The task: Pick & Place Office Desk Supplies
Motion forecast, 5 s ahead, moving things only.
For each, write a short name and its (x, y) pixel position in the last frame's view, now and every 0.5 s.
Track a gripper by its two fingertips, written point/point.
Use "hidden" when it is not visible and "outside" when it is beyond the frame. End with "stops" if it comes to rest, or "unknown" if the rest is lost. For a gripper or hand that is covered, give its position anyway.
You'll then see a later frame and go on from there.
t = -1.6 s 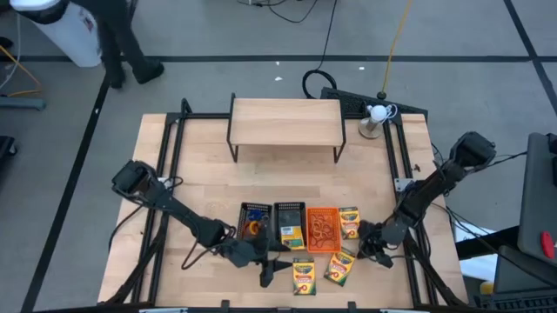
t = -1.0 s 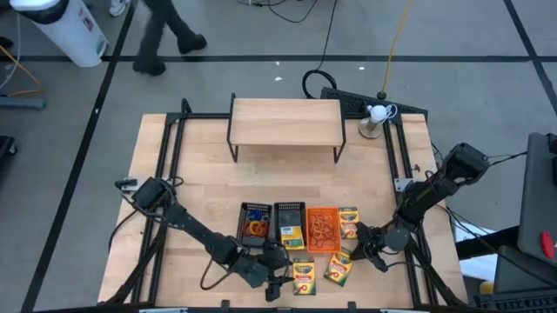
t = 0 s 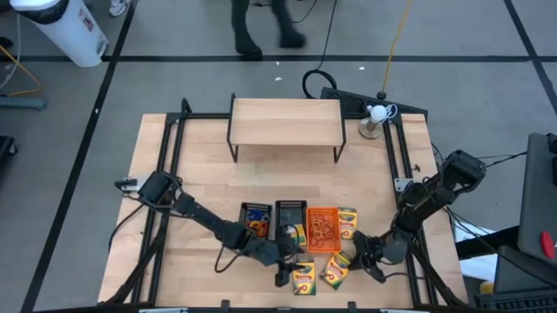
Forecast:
robot's left gripper: (304, 253)/(305, 267) (301, 266)/(299, 281) (294, 267)/(293, 282) (295, 259)/(295, 274) (296, 259)/(296, 274) (303, 264)/(303, 279) (306, 259)/(306, 274) (305, 261)/(305, 276) (304, 263)/(304, 278) (306, 260)/(304, 275) (307, 259)/(305, 274)
robot's right gripper: (349, 269)/(349, 269) (348, 280)/(348, 279) (350, 277)/(350, 277) (350, 272)/(350, 272) (350, 271)/(350, 270) (350, 268)/(350, 268) (346, 265)/(346, 265) (348, 264)/(348, 263) (349, 261)/(349, 260) (351, 262)/(351, 261) (350, 257)/(350, 256)

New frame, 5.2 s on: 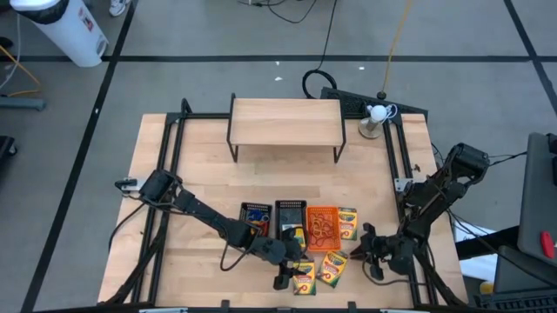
robot's right gripper: (350, 258)/(350, 255) (351, 262)/(350, 253) (351, 266)/(349, 257) (347, 265)/(346, 257) (347, 266)/(345, 257) (346, 265)/(344, 256) (346, 265)/(344, 257) (346, 266)/(344, 258) (342, 267)/(340, 258) (339, 266)/(338, 261) (343, 267)/(343, 267)

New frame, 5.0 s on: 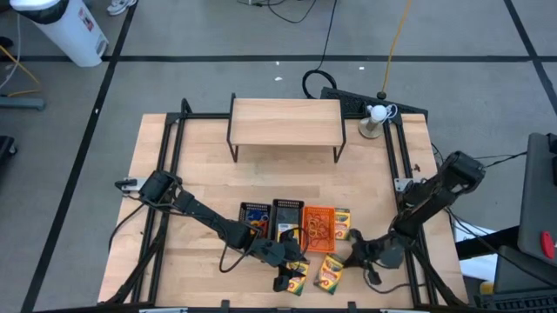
yellow crayon box: (330, 274) (324, 255) (319, 237) (311, 236) (303, 235) (295, 235) (293, 232) (292, 230) (291, 223) stops
robot's left gripper: (306, 261)/(304, 276) (308, 253)/(306, 268) (285, 219)/(282, 235) (272, 220)/(272, 236) (272, 215)/(274, 232) (272, 215)/(274, 232) (271, 212)/(273, 228) (264, 207)/(268, 221) stops
robot's right gripper: (343, 267)/(343, 267) (346, 260)/(346, 260) (335, 235)/(335, 235) (325, 227)/(325, 227) (320, 228)/(320, 228) (308, 227)/(308, 227) (305, 222)/(305, 222) (305, 221)/(305, 221) (303, 218)/(301, 214) (302, 216)/(297, 207) (322, 213)/(319, 203)

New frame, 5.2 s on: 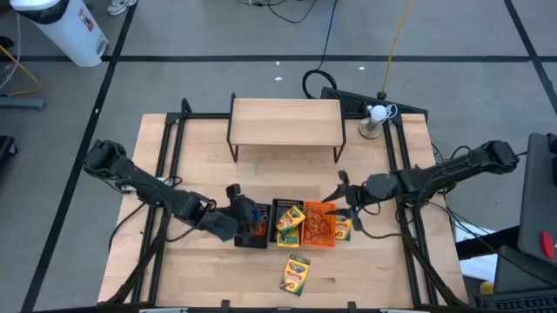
black basket with colored rings: (253, 225) (253, 225) (253, 225) (253, 225) (253, 225) (253, 225) (252, 225) (248, 225) (243, 224) stops
dark gray basket: (286, 223) (286, 223) (286, 223) (286, 223) (286, 223) (286, 223) (285, 222) (281, 222) (277, 222) stops
orange basket with rubber bands: (319, 224) (319, 224) (319, 224) (319, 224) (319, 224) (319, 224) (318, 224) (313, 224) (308, 223) stops
small yellow and white box: (288, 235) (288, 235) (288, 235) (288, 235) (288, 235) (288, 235) (287, 235) (282, 235) (278, 235) stops
yellow crayon box: (291, 219) (291, 219) (291, 219) (291, 219) (291, 219) (291, 219) (290, 219) (285, 219) (280, 219) stops
robot's left gripper: (260, 206)/(263, 220) (244, 196)/(247, 208) (239, 185)/(240, 196) (235, 183)/(237, 193) stops
robot's right gripper: (324, 212)/(322, 203) (324, 211)/(322, 201) (321, 206)/(320, 197) (323, 205)/(321, 197) (336, 201)/(337, 194) (342, 208)/(342, 207) (341, 221)/(341, 221) (329, 227)/(329, 227) (323, 225)/(323, 225) (329, 222)/(329, 222) (340, 213)/(340, 213)

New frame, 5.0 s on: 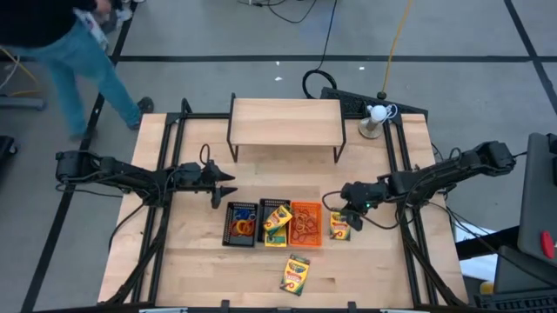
yellow crayon box: (340, 224) (340, 224) (340, 224) (340, 224) (339, 226) (339, 229) (336, 233) (334, 234) (338, 230) stops
robot's right gripper: (340, 213)/(340, 213) (340, 218)/(342, 210) (343, 214)/(345, 207) (344, 215)/(346, 207) (344, 217)/(346, 210) (345, 222)/(347, 215) (347, 224)/(349, 220) (346, 222)/(346, 222) (344, 214)/(344, 214) (341, 224)/(341, 224) (337, 219)/(337, 219)

